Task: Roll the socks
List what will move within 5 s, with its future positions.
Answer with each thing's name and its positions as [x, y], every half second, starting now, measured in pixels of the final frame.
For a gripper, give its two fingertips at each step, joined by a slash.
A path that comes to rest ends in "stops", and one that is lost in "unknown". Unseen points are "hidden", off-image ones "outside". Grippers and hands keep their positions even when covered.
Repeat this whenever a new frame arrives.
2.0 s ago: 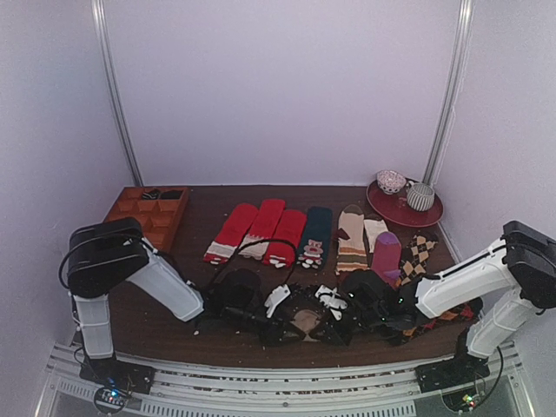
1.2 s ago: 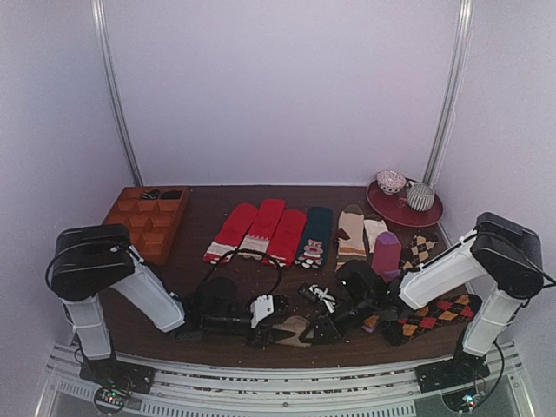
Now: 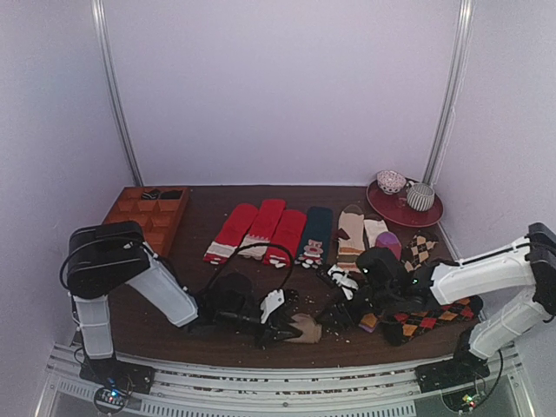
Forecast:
tan rolled socks: [303, 329] [303, 328] [304, 328] [298, 329] [288, 330] [281, 331] [275, 333] stops
left gripper: [301, 334]/[302, 332] [301, 334]/[302, 331] [302, 334]/[304, 331] [297, 334]/[299, 331] [283, 335]/[284, 332] [266, 337]/[268, 331] [252, 339]/[253, 332] [267, 342]/[266, 336] [274, 339]/[273, 334] [274, 339]/[274, 335] [268, 341]/[269, 337]
right gripper: [320, 326]/[317, 318] [316, 344]/[309, 330] [312, 342]/[307, 329] [302, 340]/[300, 332] [294, 339]/[293, 334] [287, 340]/[286, 336] [281, 341]/[279, 337] stops

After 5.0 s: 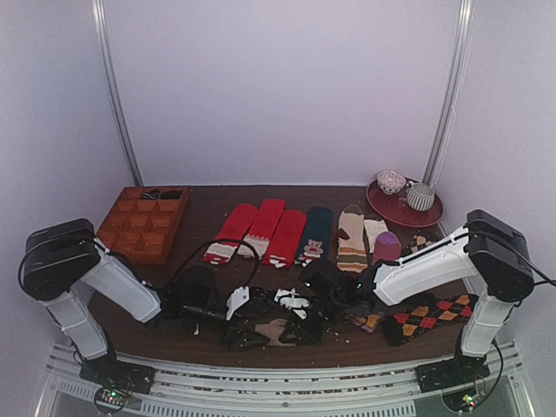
left gripper: [268, 341]/[268, 337] [272, 340]/[271, 336] [272, 342]/[270, 337] [272, 339]/[271, 335] [272, 337]/[272, 333] [274, 336]/[274, 333] [274, 338]/[273, 333] [266, 330]/[266, 326] [270, 322]/[269, 318] [264, 339]/[263, 335] [267, 344]/[265, 338]

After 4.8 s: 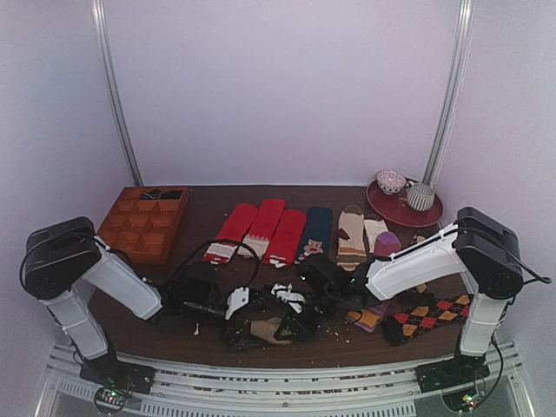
tan rolled socks: [270, 331] [270, 331] [270, 331] [270, 331] [271, 331] [273, 329] [276, 317] [270, 280] [260, 269] [251, 279] [248, 290]
left gripper: [267, 345]/[265, 339] [267, 343]/[266, 337] [267, 340]/[267, 336] [267, 338]/[268, 334] [268, 336]/[269, 333] [270, 333]/[271, 331] [272, 320]/[273, 318] [267, 281]/[268, 278] [256, 271]/[257, 268] [247, 282]/[247, 279] [245, 293]/[246, 291]
right gripper: [276, 340]/[275, 335] [276, 340]/[275, 335] [276, 340]/[275, 335] [276, 340]/[275, 335] [277, 339]/[275, 335] [278, 339]/[276, 334] [302, 320]/[298, 314] [311, 304]/[308, 299] [301, 285]/[294, 279] [285, 276]/[279, 269] [265, 296]/[263, 291]

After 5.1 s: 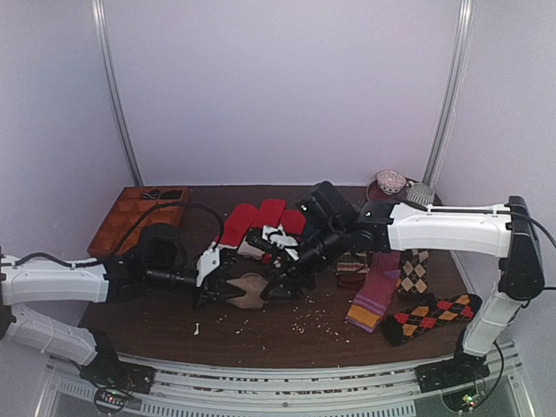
tan rolled socks: [248, 291] [246, 292] [246, 295] [248, 298] [248, 277] [258, 246] [255, 231] [242, 233] [237, 238] [228, 241] [224, 242]
left gripper: [245, 295]/[246, 292] [245, 295]/[246, 292] [244, 296]/[245, 294] [243, 300]/[245, 296] [237, 272]/[238, 268] [226, 246]/[227, 241] [227, 244]/[225, 241] [235, 241]/[232, 238] [236, 238]/[233, 235] stops
right gripper: [263, 299]/[261, 294] [255, 302]/[252, 297] [252, 300]/[249, 295] [252, 302]/[249, 297] [255, 277]/[252, 273] [267, 246]/[265, 243] [263, 230]/[262, 226] [250, 233]/[248, 231] [241, 243]/[240, 240] [232, 247]/[231, 245] [229, 252]/[228, 249]

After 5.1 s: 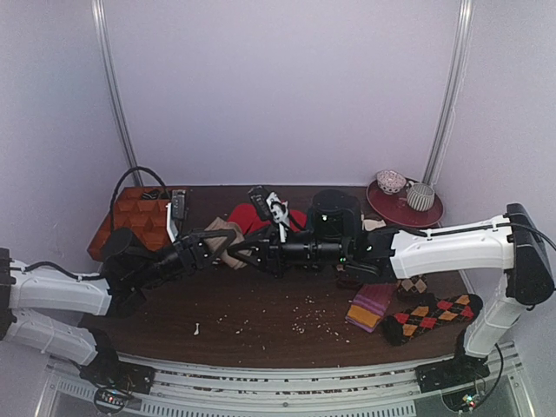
tan rolled socks: [224, 242] [227, 236] [192, 195] [153, 219] [148, 229] [147, 238] [149, 243] [150, 244] [150, 243] [152, 241] [155, 239]
left gripper: [235, 234]/[232, 231] [239, 228]/[237, 226] [200, 186]/[198, 183] [160, 216]/[159, 212] [151, 229]/[153, 225] [152, 238]/[155, 235] [154, 243]/[157, 241] [155, 246]/[158, 244] [155, 247]/[159, 245] [158, 246]/[161, 244] [160, 245]/[164, 242]
right gripper: [228, 253]/[228, 249] [225, 254]/[244, 234] [275, 225]/[296, 207] [291, 260]/[307, 245] [299, 276]/[312, 260] [300, 278]/[313, 262] [301, 279]/[314, 263] [302, 282]/[314, 266] stops

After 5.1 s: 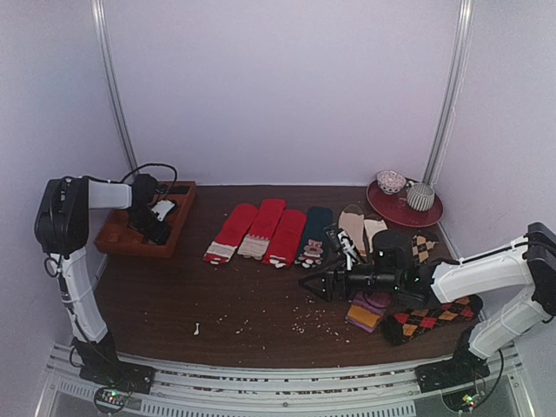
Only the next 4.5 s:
left gripper: [161, 244]/[164, 242] [162, 242]/[167, 238] [164, 235]/[171, 229] [162, 220]/[170, 211] [166, 241]/[174, 231] [165, 237]/[173, 230] [164, 234]/[172, 228] [163, 235]/[170, 229] stops

